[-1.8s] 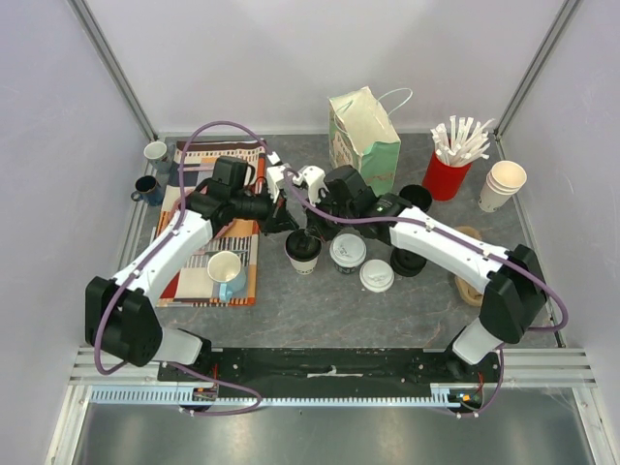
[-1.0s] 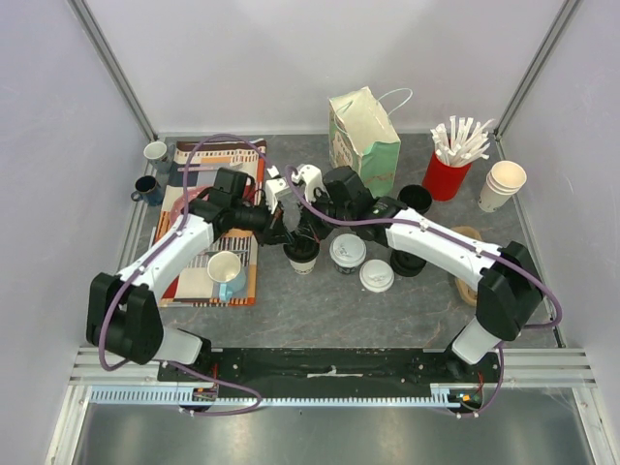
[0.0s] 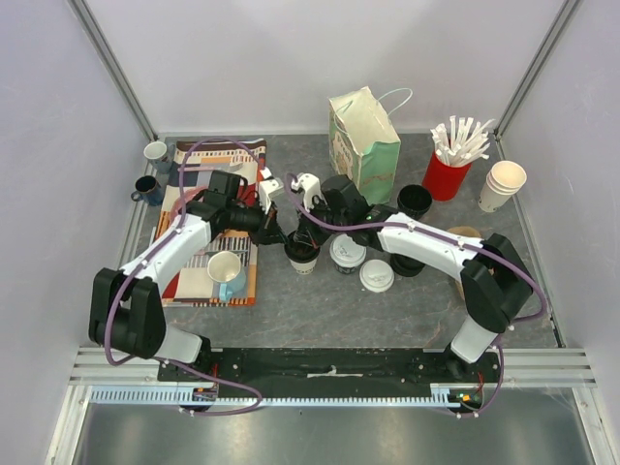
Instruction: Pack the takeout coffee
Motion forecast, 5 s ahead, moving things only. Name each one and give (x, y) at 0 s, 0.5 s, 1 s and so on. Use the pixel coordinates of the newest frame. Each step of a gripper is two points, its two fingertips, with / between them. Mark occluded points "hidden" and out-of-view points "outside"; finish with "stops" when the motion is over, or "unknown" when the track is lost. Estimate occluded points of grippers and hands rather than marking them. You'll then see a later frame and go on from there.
robot's right gripper: (295, 238)/(295, 238) (298, 236)/(298, 236) (303, 245)/(303, 245) (298, 240)/(302, 237) (291, 254)/(309, 230) (293, 257)/(309, 231) (291, 257)/(305, 234) stops

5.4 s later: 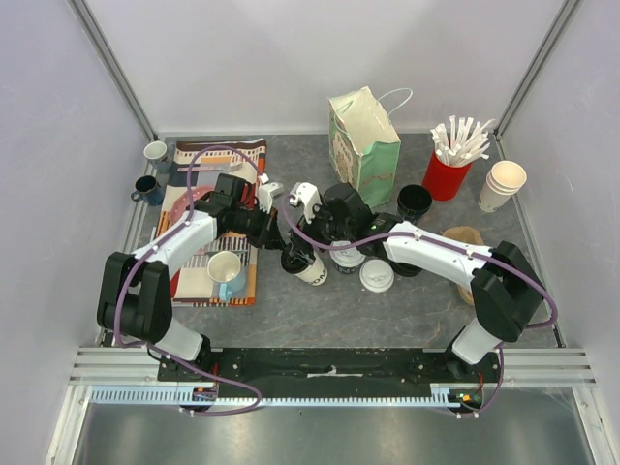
white cup with black lid: (305, 265) (303, 254) (305, 250) (308, 249) (310, 249) (310, 249) (310, 249) (310, 249) (310, 249) (310, 249) hidden
green paper bag: (363, 150) (363, 150) (363, 150) (363, 150) (363, 150) (363, 150) (363, 150) (363, 150) (365, 124) (335, 134) (320, 265)
robot's left gripper: (286, 248)/(286, 248) (284, 243)/(284, 243) (287, 230)/(287, 230) (301, 229)/(301, 229) (297, 231)/(297, 231) (292, 208)/(301, 218) (271, 198)/(283, 209) (260, 195)/(273, 205) (252, 192)/(266, 202) (224, 182)/(240, 190) (209, 178)/(227, 185)
robot's right gripper: (291, 254)/(307, 228) (296, 256)/(311, 232) (305, 223)/(306, 222) (313, 236)/(313, 236) (311, 233)/(311, 233) (307, 223)/(320, 209) (346, 165)/(376, 147) (348, 146)/(357, 139) (355, 124)/(355, 124) (368, 152)/(368, 152) (344, 266)/(344, 266)

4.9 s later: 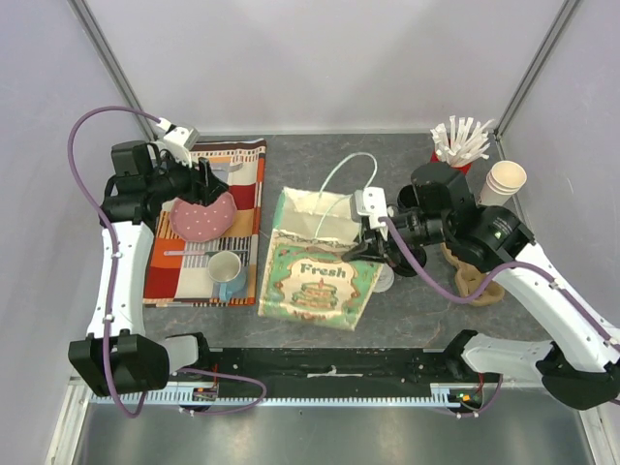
green paper bag: (321, 258) (315, 298) (311, 292) (308, 283) (306, 281) (307, 283) (309, 287) (306, 287) stops
robot's left gripper: (210, 178)/(227, 186) (209, 178)/(226, 185) (208, 177)/(226, 184) (209, 176)/(226, 184) (209, 176)/(226, 184) (209, 176)/(227, 184) (209, 175)/(226, 183) (212, 177)/(229, 185) (237, 185)/(252, 201) (253, 184)/(267, 205) (243, 179)/(260, 198)
robot's right gripper: (342, 255)/(342, 255) (331, 300)/(331, 300) (324, 299)/(324, 299) (324, 286)/(324, 286) (322, 281)/(322, 281) (321, 297)/(321, 297) (322, 300)/(322, 300) (318, 300)/(318, 300) (316, 311)/(315, 276) (323, 247)/(342, 211) (452, 175)/(479, 176)

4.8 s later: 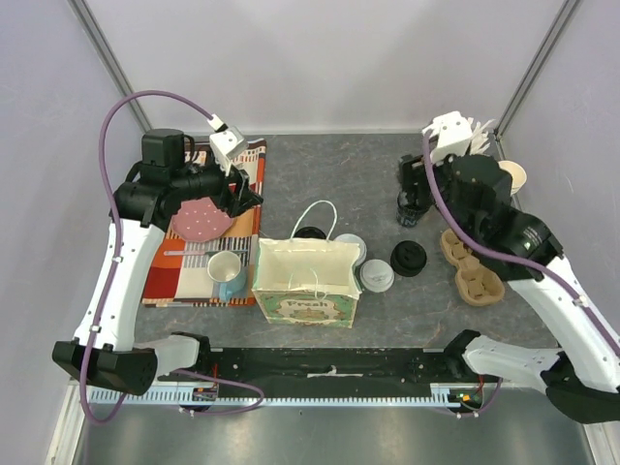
robot's left gripper: (247, 178)/(262, 198) (242, 188)/(259, 205) (243, 192)/(259, 208) (244, 194)/(260, 208) stops
robot's right gripper: (398, 170)/(431, 160) (465, 227)/(493, 239) (473, 243)/(489, 264) (466, 254)/(480, 273) (468, 256)/(478, 269) (470, 256)/(479, 268) (470, 254)/(480, 268) (464, 250)/(476, 262) (446, 237)/(466, 233) (450, 292)/(462, 279) (456, 292)/(465, 282)

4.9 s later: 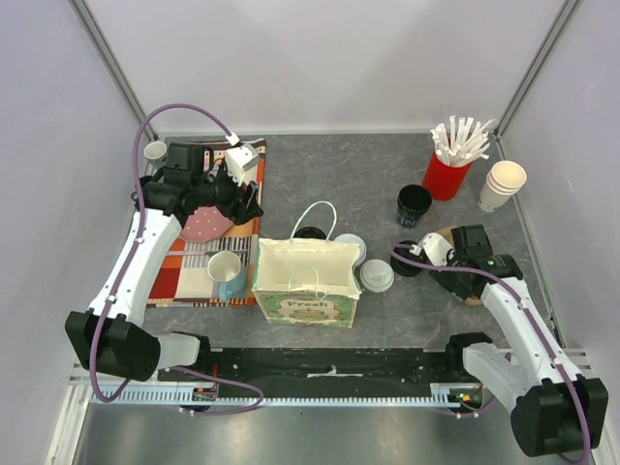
robot's right gripper: (455, 293)/(464, 282) (460, 289)/(465, 282) (452, 282)/(464, 268) (453, 291)/(463, 278) (458, 289)/(461, 285) (457, 273)/(459, 272) (456, 282)/(461, 278) (458, 282)/(458, 282) (463, 279)/(463, 279) (460, 266)/(482, 254) (472, 270)/(493, 257)

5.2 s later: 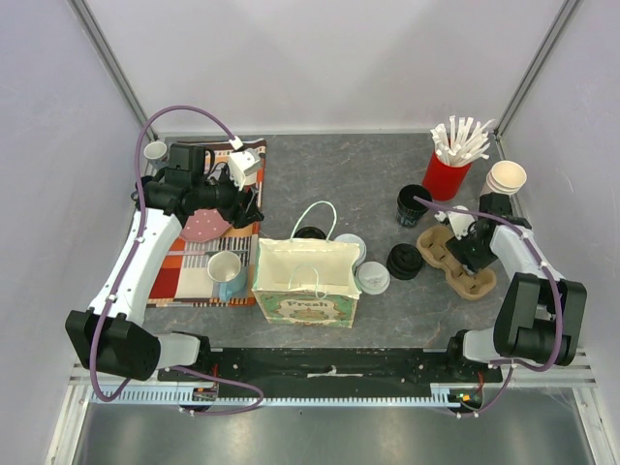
brown cardboard cup carrier stack: (456, 263) (454, 268) (460, 237) (461, 146) (364, 116) (300, 160) (271, 189) (256, 190) (240, 191) (243, 190) (247, 192)
robot's left gripper: (251, 201)/(263, 216) (251, 201)/(263, 216) (254, 193)/(265, 209) (257, 180)/(268, 200) (251, 155)/(263, 183) (234, 154)/(248, 207) (245, 163)/(248, 216) (247, 158)/(245, 211) (244, 158)/(246, 194) (245, 155)/(247, 190) (249, 153)/(250, 186)
robot's right gripper: (467, 273)/(482, 262) (476, 268)/(476, 268) (485, 238)/(485, 238) (487, 167)/(487, 167) (378, 112)/(378, 112) (302, 169)/(302, 169) (281, 187)/(281, 187) (262, 187)/(262, 187) (248, 187)/(248, 187) (246, 190)/(246, 182) (244, 195)/(246, 166)

